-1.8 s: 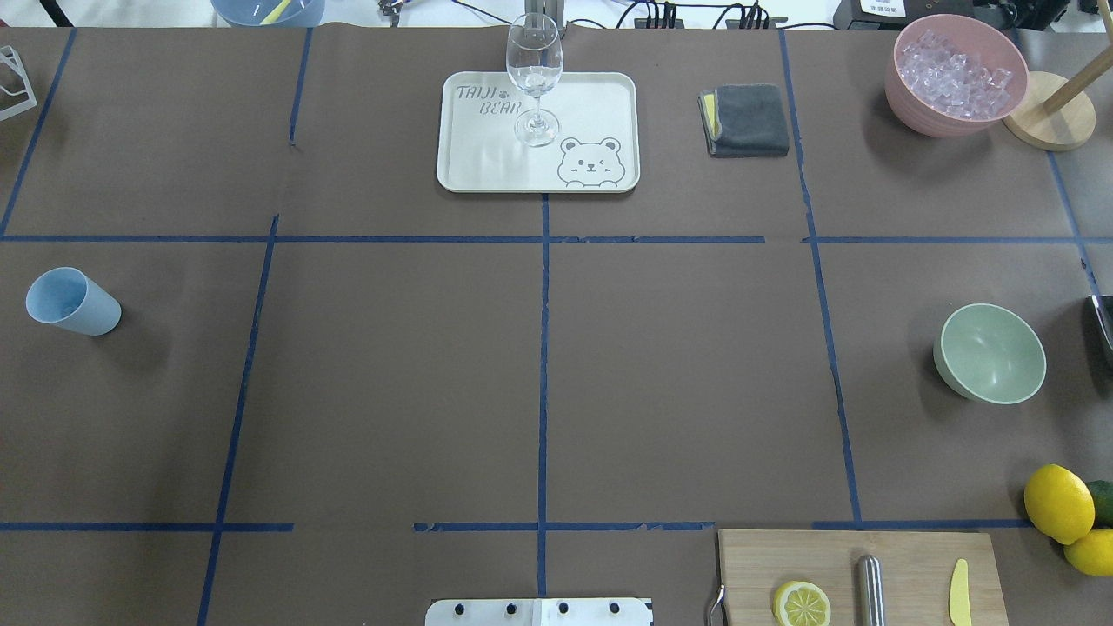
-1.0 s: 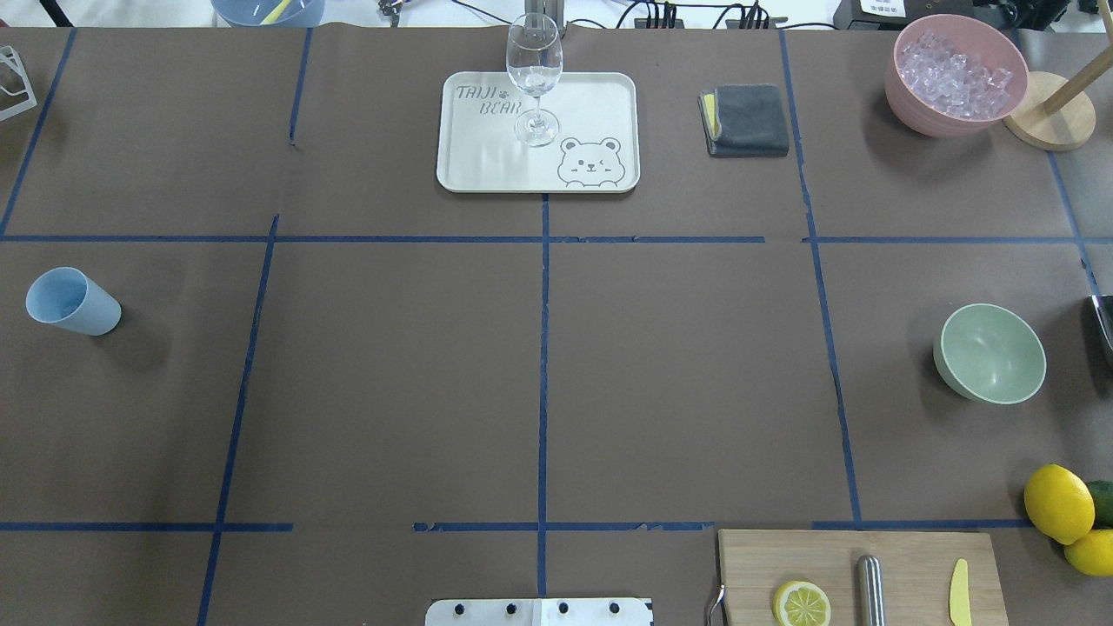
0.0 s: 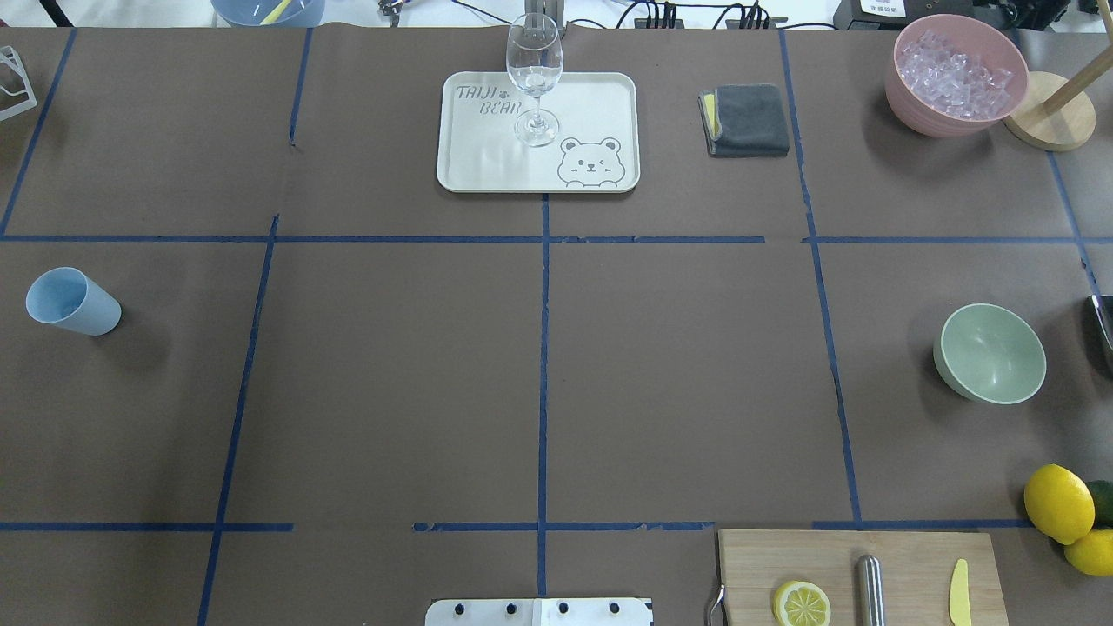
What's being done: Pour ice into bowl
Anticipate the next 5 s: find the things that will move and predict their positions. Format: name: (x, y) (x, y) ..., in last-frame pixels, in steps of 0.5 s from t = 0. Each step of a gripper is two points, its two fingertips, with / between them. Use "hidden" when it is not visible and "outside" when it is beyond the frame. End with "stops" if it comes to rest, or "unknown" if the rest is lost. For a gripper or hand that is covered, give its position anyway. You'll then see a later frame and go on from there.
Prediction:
green bowl: (990, 355) (990, 355) (990, 355) (990, 355) (979, 356) (967, 355) (912, 319) (766, 286) (592, 302) (437, 320) (385, 333)
robot's right gripper: outside outside (1038, 302)/(1092, 283) (993, 338)/(1045, 319) (995, 347)/(1021, 337) (999, 340)/(1003, 338) (953, 307)/(956, 306) (798, 269)/(800, 269) (629, 286)/(631, 286) (475, 318)/(478, 318) (433, 335)/(436, 335)

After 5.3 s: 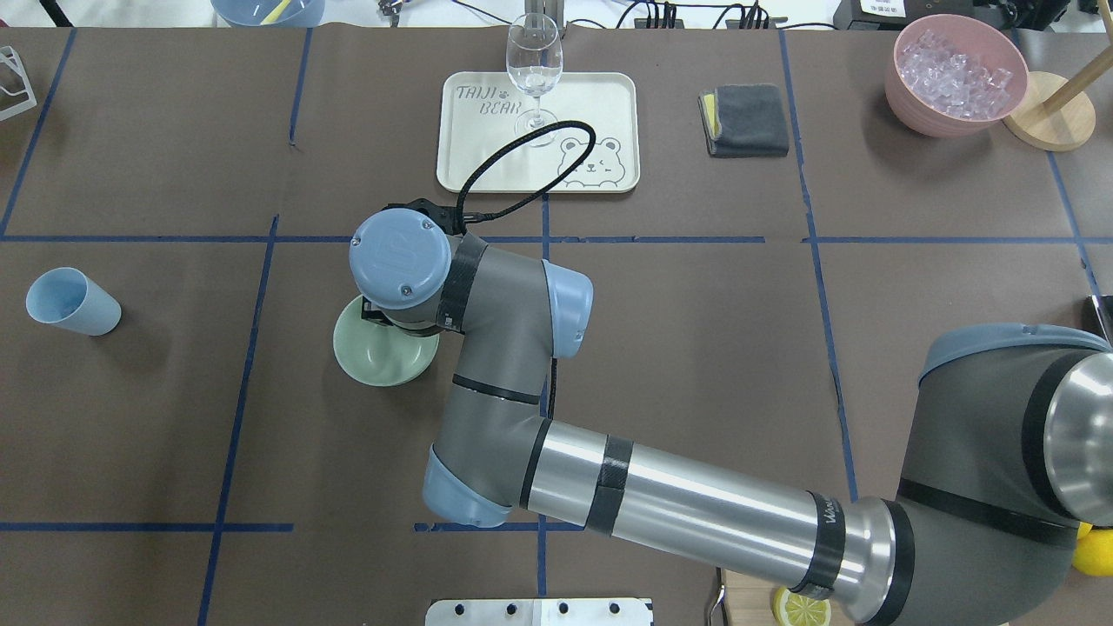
robot's left gripper: outside outside outside outside outside outside/(9, 233) (3, 318)/(70, 322) (26, 338)/(92, 340) (58, 326)/(122, 337) (58, 312)/(121, 326) (50, 288)/(114, 300)
robot's right gripper: (418, 323)/(444, 324) (488, 245)/(557, 239) (705, 189)/(767, 171) (971, 185)/(1027, 159) outside outside stops

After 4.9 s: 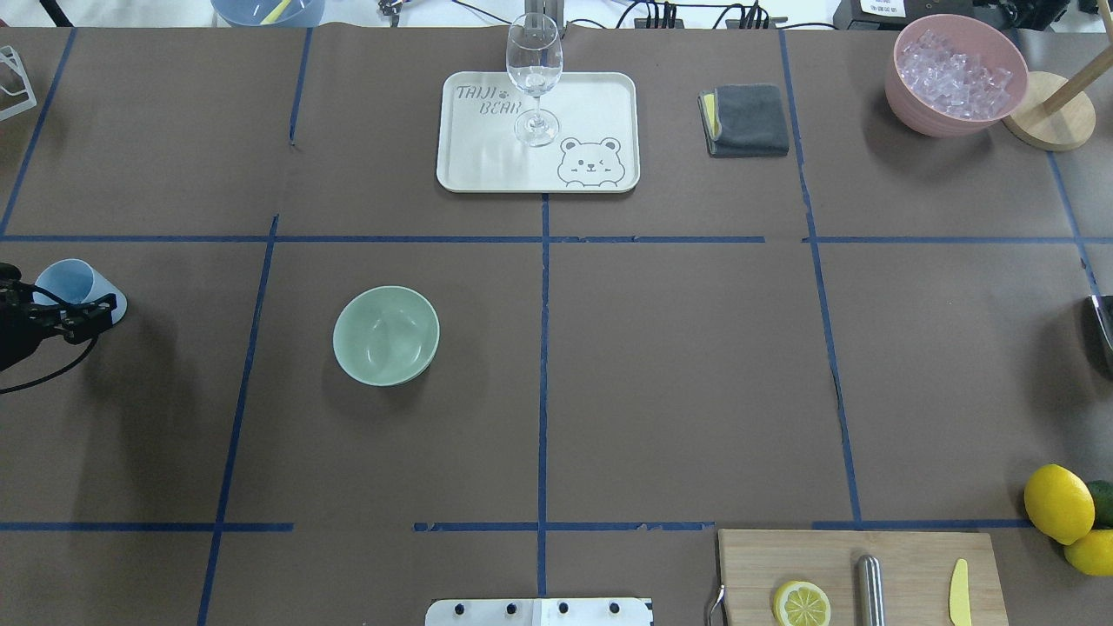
light blue cup: (80, 294) (82, 282) (83, 280) (98, 264) (118, 246) (161, 222) (205, 197) (255, 188) (293, 210) (319, 239) (332, 256)
pile of ice cubes: hidden hidden hidden hidden hidden hidden hidden (250, 190) (283, 217) (317, 249) hidden
robot's left gripper: (48, 289)/(113, 301) (60, 284)/(123, 295) (66, 283)/(123, 292) (87, 278)/(130, 287) (106, 241)/(150, 265) (174, 189)/(215, 222) (199, 160)/(245, 195) (234, 166)/(277, 203) (272, 184)/(299, 224) (308, 211)/(317, 247) (333, 236)/(327, 266)

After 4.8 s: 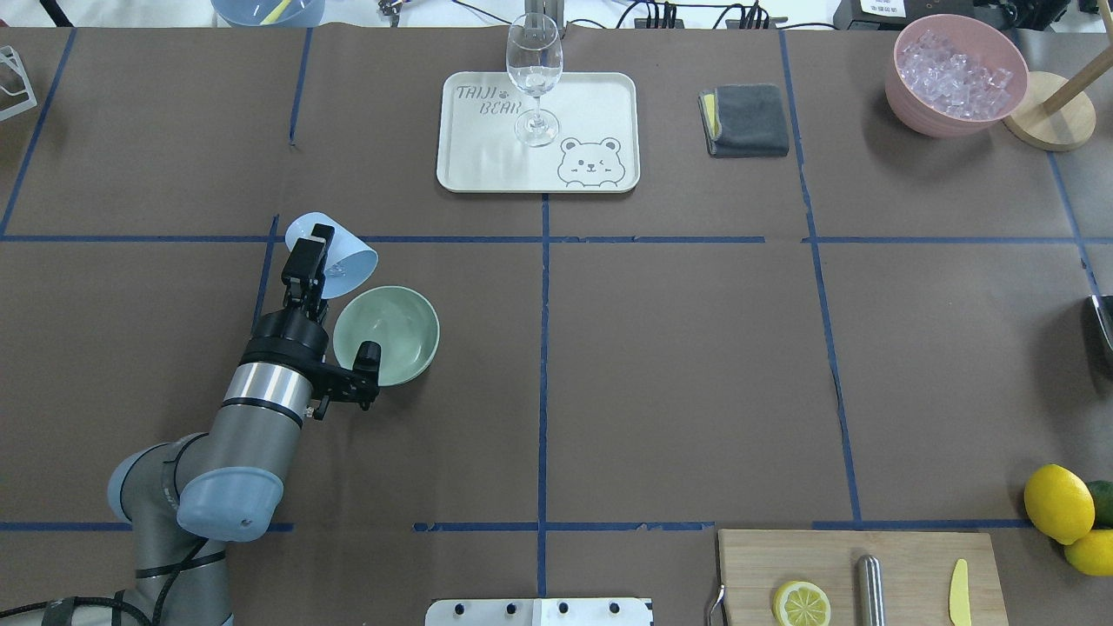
light blue cup: (332, 254) (331, 259) (327, 257) (321, 256) (318, 253) (320, 251) (320, 268) (302, 276) (222, 260) (136, 274) (92, 292)
robot's left gripper: (326, 230)/(326, 263) (335, 238)/(321, 265) (335, 240)/(311, 262) (332, 240)/(304, 260) (329, 237)/(304, 258) (313, 225)/(311, 252) (318, 239)/(353, 275) (295, 254)/(341, 286) (212, 244)/(258, 270) (117, 274)/(162, 285) (81, 297)/(125, 299)

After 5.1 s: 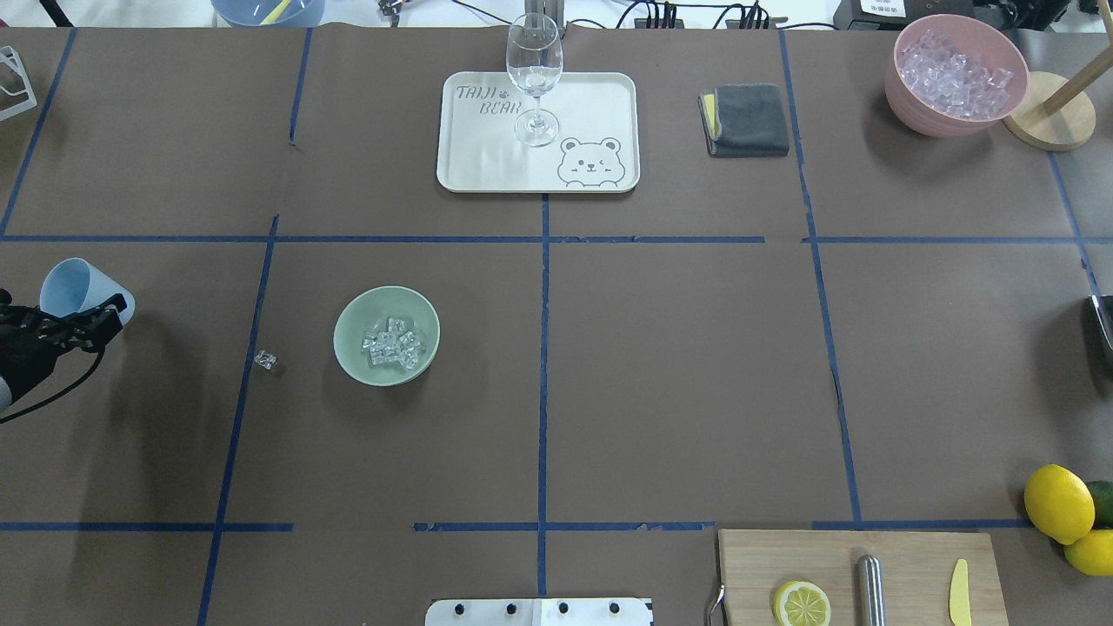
light blue cup: (87, 294) (69, 302) (73, 310) (78, 317) stops
robot's left gripper: (76, 299)/(120, 301) (57, 307)/(102, 309) (61, 313)/(107, 317) (64, 318)/(113, 323) (57, 312)/(121, 322) (36, 280)/(102, 299) outside/(11, 238) outside outside outside outside
robot's right gripper: outside outside outside outside outside outside outside outside outside (916, 172)/(972, 145) (682, 226)/(749, 209)

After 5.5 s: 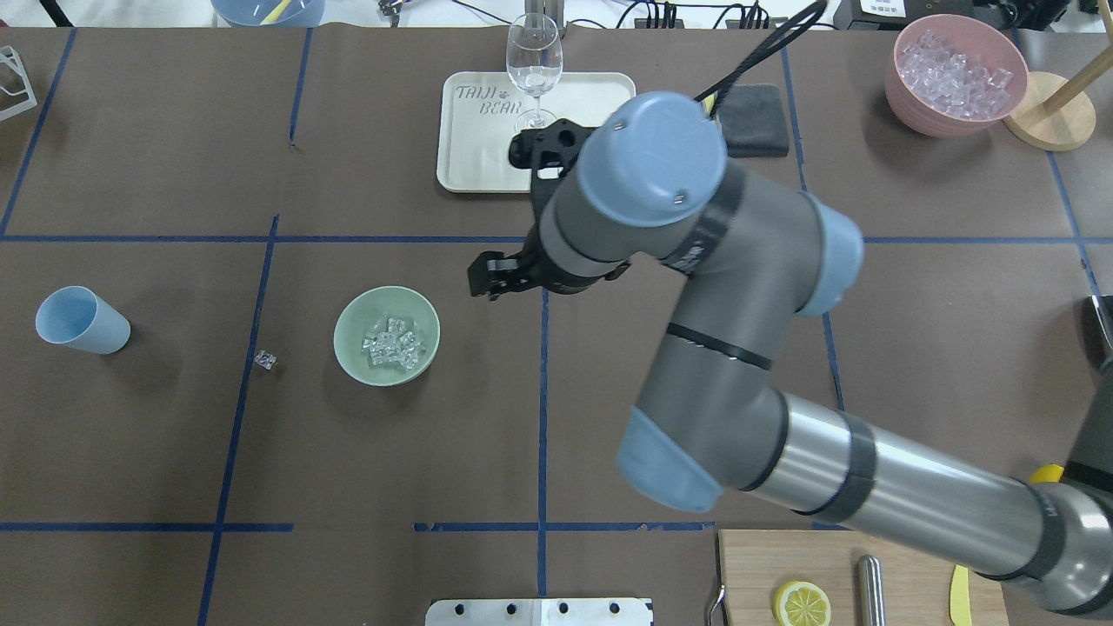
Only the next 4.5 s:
green bowl: (386, 336) (386, 336) (386, 336) (386, 336) (375, 339) (434, 286) (597, 253) (792, 268) (908, 314) (965, 337)
pile of ice cubes: (391, 344) (391, 344) (391, 344) (391, 344) (382, 352) (435, 305) (589, 274) (777, 287) (889, 329) (944, 349)
robot's right gripper: (500, 292)/(575, 282) (406, 321)/(479, 314) (404, 341)/(465, 333) (417, 349)/(451, 344) (426, 339)/(429, 339) (452, 284)/(455, 283) (635, 243)/(639, 243) (868, 248)/(871, 247) (982, 305)/(985, 304) (997, 334)/(999, 332)

